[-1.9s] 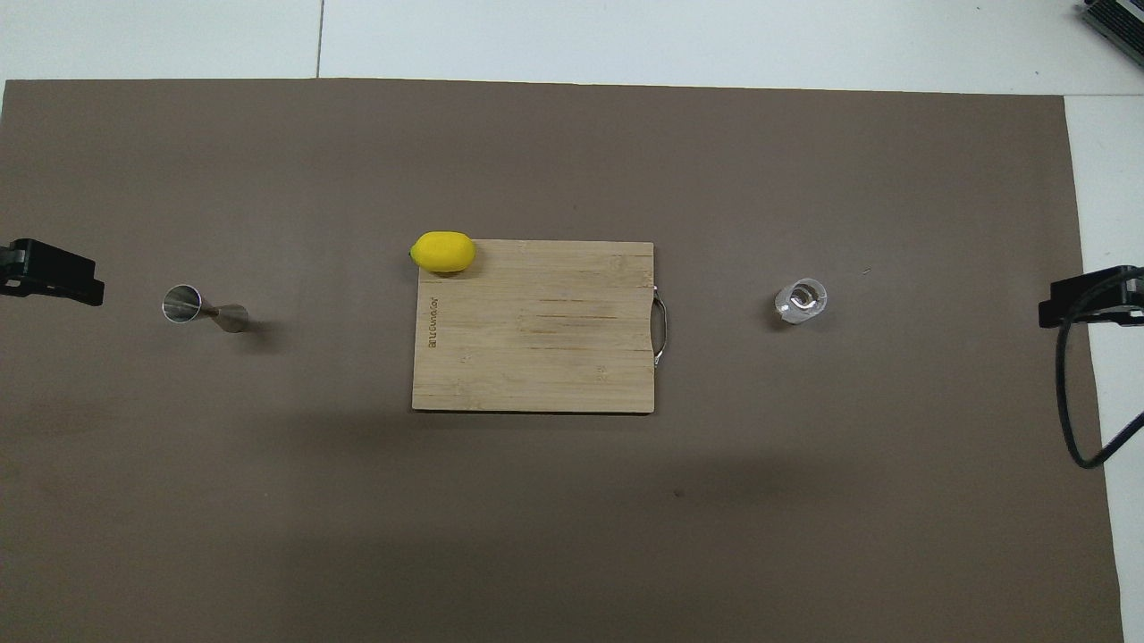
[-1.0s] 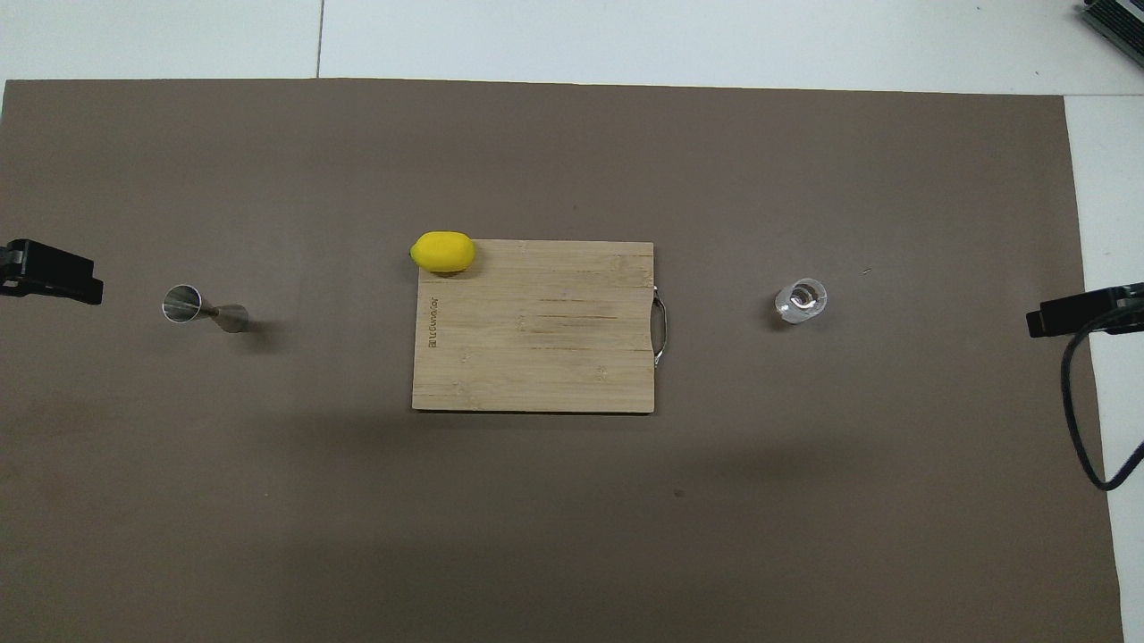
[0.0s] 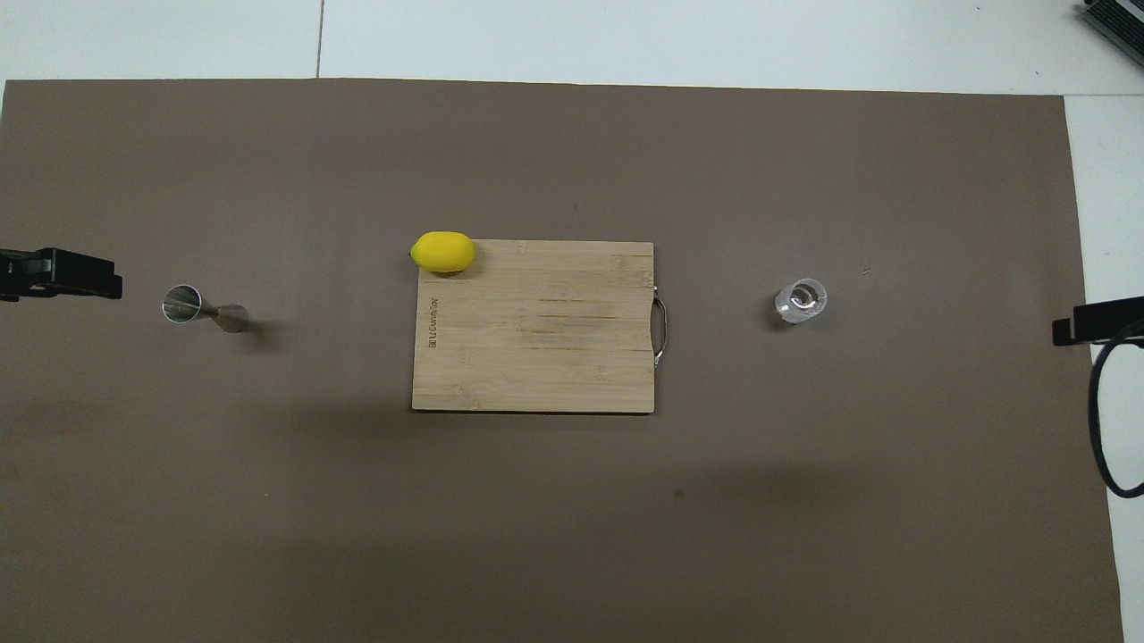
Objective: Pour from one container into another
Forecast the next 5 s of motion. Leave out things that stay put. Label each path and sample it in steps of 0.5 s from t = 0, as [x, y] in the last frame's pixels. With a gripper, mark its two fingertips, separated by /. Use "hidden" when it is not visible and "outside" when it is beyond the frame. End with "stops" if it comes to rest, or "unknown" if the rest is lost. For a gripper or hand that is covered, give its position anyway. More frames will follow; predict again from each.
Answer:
robot's left gripper: [112, 281]/[15, 284] [115, 309]/[19, 312] [98, 297]/[4, 296] [67, 305]/outside [122, 315]/[86, 275] [119, 329]/[105, 274] [112, 339]/[110, 278] [136, 341]/[136, 278] [152, 338]/[148, 274] [164, 336]/[156, 269] [186, 338]/[177, 273]
robot's right gripper: outside/[1060, 333] outside/[1057, 334] [1027, 356]/[983, 281] [954, 328]/[949, 249] [905, 313]/[912, 241] [875, 341]/[877, 275] [865, 348]/[864, 284] [829, 342]/[824, 281] [817, 332]/[811, 272] [813, 332]/[807, 272] [809, 331]/[802, 271]

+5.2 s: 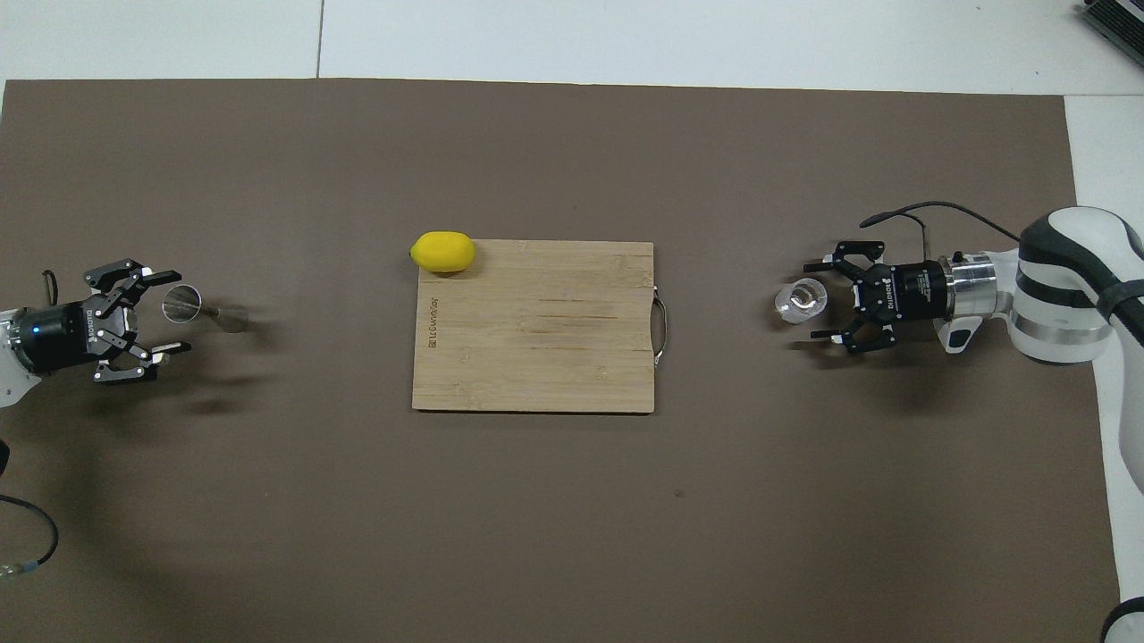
steel jigger: [204, 309] [204, 309] [204, 309] [204, 309] [204, 311] [204, 313] [205, 309] [199, 299] [231, 305] [269, 316] [342, 321]
robot's left gripper: [192, 339]/[184, 274] [193, 340]/[186, 275] [190, 343]/[184, 277] [190, 341]/[184, 279] [193, 332]/[188, 285] [194, 324]/[190, 289] [194, 320]/[190, 284] [185, 313]/[180, 275] [220, 319]/[219, 281] [272, 342]/[274, 302] [337, 337]/[336, 296]
robot's right gripper: [809, 326]/[804, 266] [809, 319]/[806, 259] [806, 318]/[802, 258] [802, 317]/[798, 259] [791, 319]/[786, 260] [791, 322]/[785, 264] [793, 323]/[787, 267] [790, 322]/[785, 274] [786, 313]/[783, 282] [783, 310]/[779, 277] [770, 309]/[763, 273]

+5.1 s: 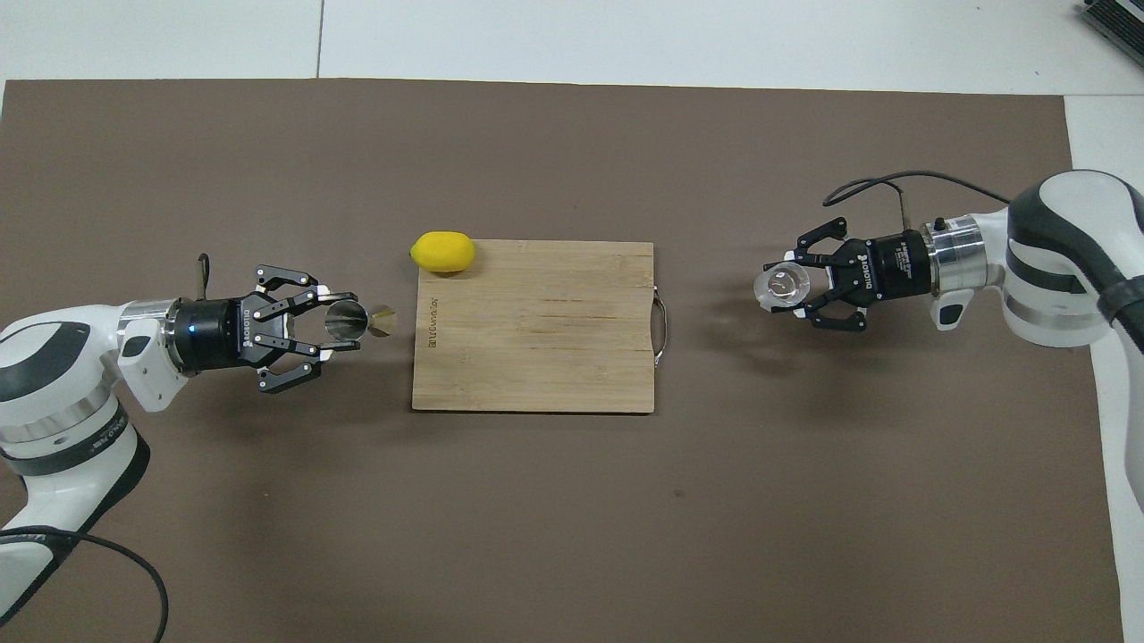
steel jigger: [357, 321] [432, 306] [491, 290] [520, 294] [553, 300] [556, 302] [558, 304] [563, 305] [556, 301] [545, 293] [540, 289]
small clear glass: [783, 286] [780, 273] [762, 273] [747, 270] [729, 266] [714, 269] [706, 270] [688, 268] [681, 261] [675, 256] [655, 257]
robot's left gripper: [354, 336]/[353, 295] [435, 321]/[427, 281] [517, 297]/[501, 262] [566, 305]/[546, 273] [571, 306]/[551, 275] [571, 308]/[551, 277] [573, 310]/[554, 279] [580, 311]/[560, 279] [567, 303]/[547, 271] [563, 303]/[541, 268] [547, 314]/[510, 258]
robot's right gripper: [769, 308]/[763, 272] [769, 296]/[763, 258] [746, 297]/[740, 260] [726, 297]/[721, 260] [719, 290]/[714, 253] [702, 292]/[697, 254] [686, 298]/[681, 261] [674, 291]/[670, 253] [670, 286]/[668, 248] [662, 282]/[659, 243] [647, 282]/[645, 243]

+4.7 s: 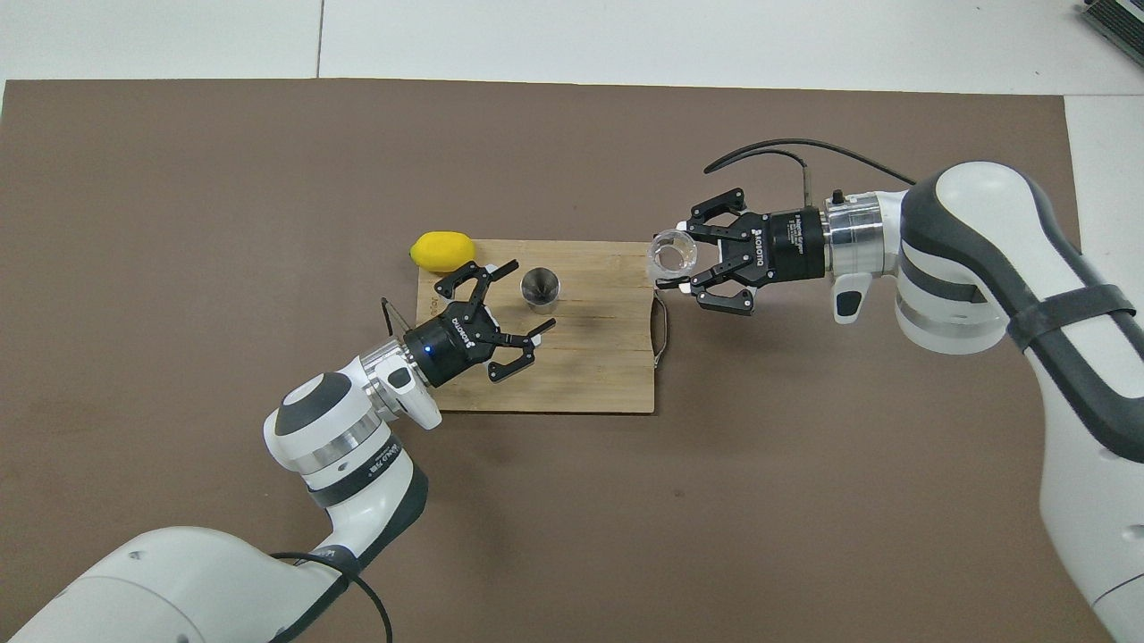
small clear glass: [672, 255] [645, 258] [618, 259] [599, 258] [589, 257] [584, 254] [580, 255] [577, 260] [573, 265] stops
robot's left gripper: [553, 312]/[520, 261] [541, 317]/[505, 261] [495, 327]/[460, 269] [412, 342]/[379, 280] [291, 375]/[263, 306] [181, 402]/[162, 330] [106, 396]/[98, 322] [77, 357]/[78, 274] [83, 338]/[88, 247] [75, 363]/[53, 276] [88, 362]/[22, 298]
robot's right gripper: [657, 282]/[655, 243] [637, 282]/[635, 243] [604, 283]/[605, 244] [587, 283]/[589, 244] [575, 279]/[578, 241] [572, 273]/[575, 235] [565, 280]/[567, 242] [567, 281]/[568, 242] [569, 284]/[569, 245] [564, 296]/[562, 257] [569, 295]/[567, 256]

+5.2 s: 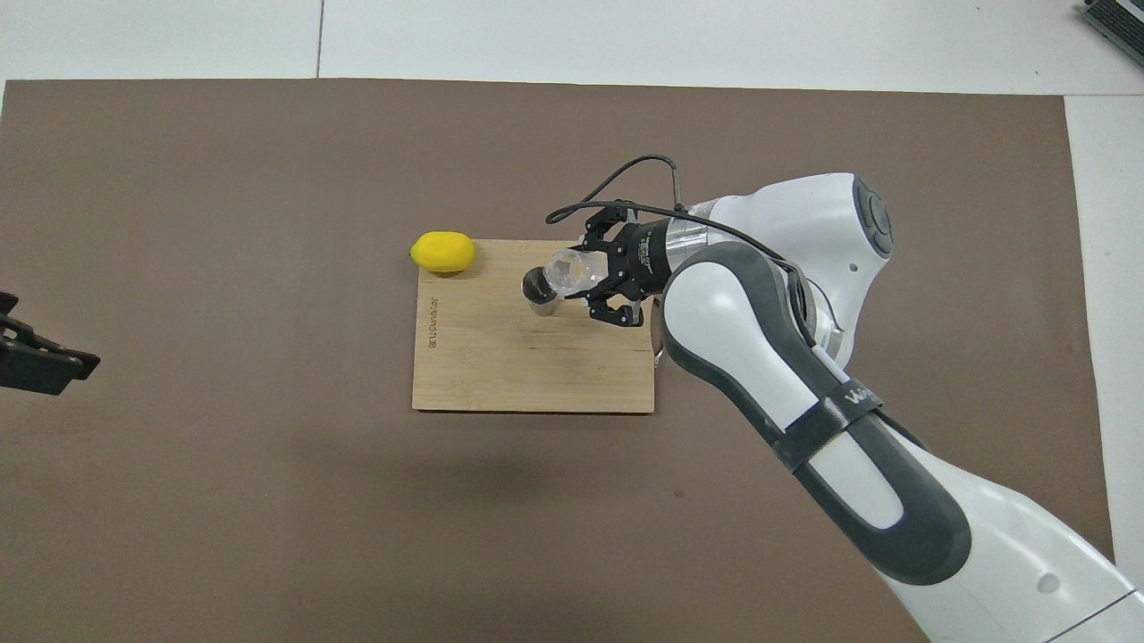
robot's left gripper: [81, 358]/outside [64, 353]/outside [24, 348]/outside [41, 339]/outside [75, 303]/outside [103, 285]/outside [103, 276]/outside [105, 272]/outside [100, 261]/outside [121, 260]/[18, 266] [119, 259]/[16, 265]

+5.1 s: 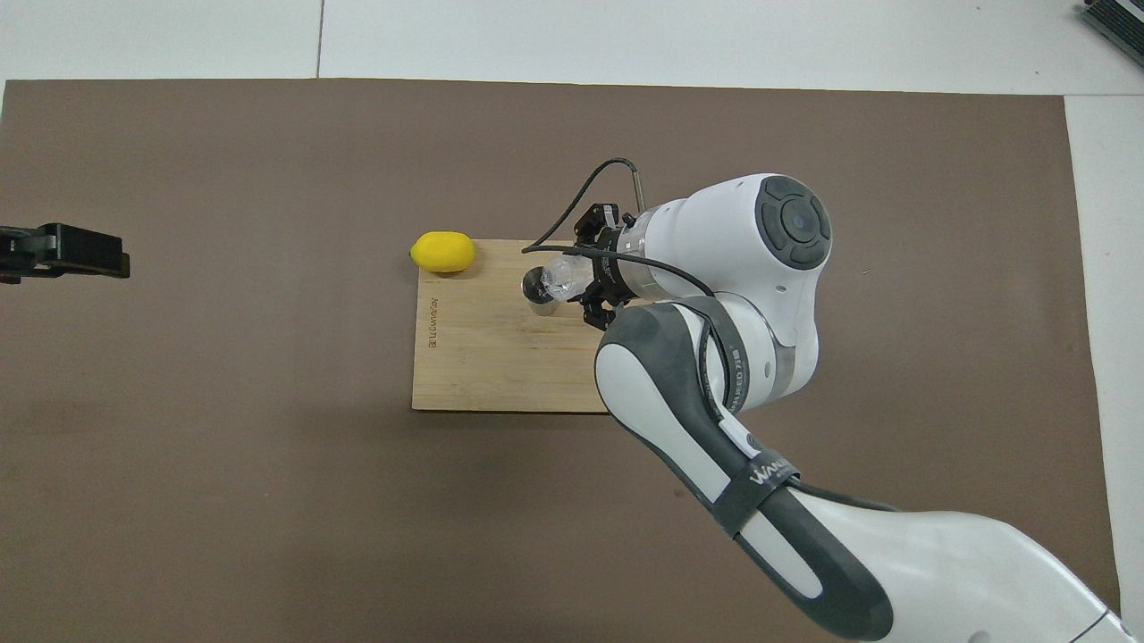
small clear glass: [568, 275] [567, 274] [570, 261] [589, 229] [660, 196] [752, 199] [805, 226] [831, 251] [831, 267] [824, 283] [819, 289]
robot's right gripper: [575, 294]/[571, 256] [572, 294]/[568, 256] [570, 286]/[569, 247] [580, 253]/[586, 213] [655, 218]/[664, 179] [736, 221]/[742, 183] [783, 245]/[788, 209] [813, 268]/[819, 235] [810, 289]/[814, 257] [807, 300]/[811, 267] [801, 306]/[804, 274]

